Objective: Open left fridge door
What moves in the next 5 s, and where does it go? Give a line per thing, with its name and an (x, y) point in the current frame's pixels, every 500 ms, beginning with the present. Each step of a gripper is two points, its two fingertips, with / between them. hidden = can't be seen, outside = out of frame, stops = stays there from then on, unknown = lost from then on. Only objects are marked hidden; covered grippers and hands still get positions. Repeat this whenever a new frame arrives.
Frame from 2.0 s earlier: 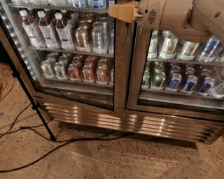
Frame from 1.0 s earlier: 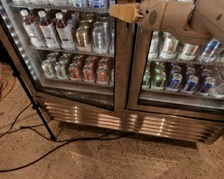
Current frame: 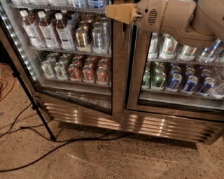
robot gripper: (106, 11)/(111, 10) (107, 11)/(111, 11) (107, 11)/(112, 10) (105, 11)/(112, 11) (100, 11)/(114, 11) (99, 14)/(116, 12) (98, 15)/(117, 12) (99, 16)/(118, 13) (104, 16)/(121, 14) (108, 16)/(125, 14) (111, 14)/(128, 13)

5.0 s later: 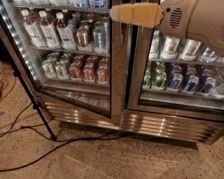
glass fridge door with steel frame: (67, 56) (65, 58) (64, 59) (64, 59) (64, 59) (64, 60) (64, 60) (63, 61) (63, 61) stops
robot gripper: (111, 14)/(128, 13) (148, 24)/(161, 22) (207, 12)/(215, 15) (206, 11)/(215, 14) outside outside outside outside outside outside outside

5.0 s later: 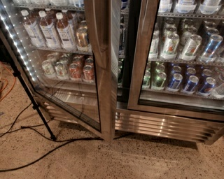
robot gripper: outside outside outside outside (177, 1)/(185, 2) (128, 48)/(133, 51) (111, 64)/(115, 67) (118, 54)/(121, 57) (128, 48)/(132, 51) (122, 41)/(126, 45) (109, 27)/(112, 31)

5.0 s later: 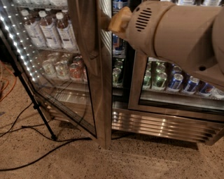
glass fridge door with steel frame: (59, 65) (58, 66) (57, 66) (56, 67) (55, 68) (54, 69) (52, 70) (49, 72) (47, 74) (39, 84) (27, 107)
robot gripper: (109, 27)/(112, 31) (107, 28)/(111, 32) (105, 29)/(109, 33) (103, 26)/(106, 30) (100, 24)/(104, 28) (97, 23)/(101, 28) (94, 23)/(98, 28) (86, 23)/(90, 28) (79, 22)/(84, 27) (60, 20)/(64, 26) (30, 20)/(36, 27)

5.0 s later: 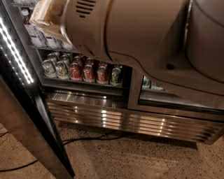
glass fridge door with steel frame: (27, 107) (26, 110) (26, 109) (28, 104) (30, 100) (30, 98) stops
robot gripper: (30, 20)/(36, 27) (30, 20)/(36, 26) (30, 20)/(36, 26) (68, 45)/(73, 50) (82, 57)/(86, 63) (80, 59)/(84, 64) (80, 59)/(84, 64) (80, 59)/(84, 64) (82, 80)/(86, 84) (86, 111)/(89, 115) (92, 133)/(95, 136)

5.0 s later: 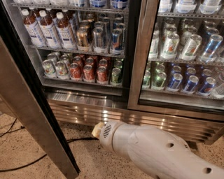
glass fridge door with steel frame: (30, 98) (30, 98) (30, 99) (25, 109) (22, 113) (20, 113) (20, 114) (19, 112) (16, 109) (15, 101) (15, 93)
robot gripper: (92, 133)/(95, 136) (79, 130)/(82, 133) (49, 109)/(53, 116) (18, 111)/(24, 119) outside outside outside outside outside outside outside

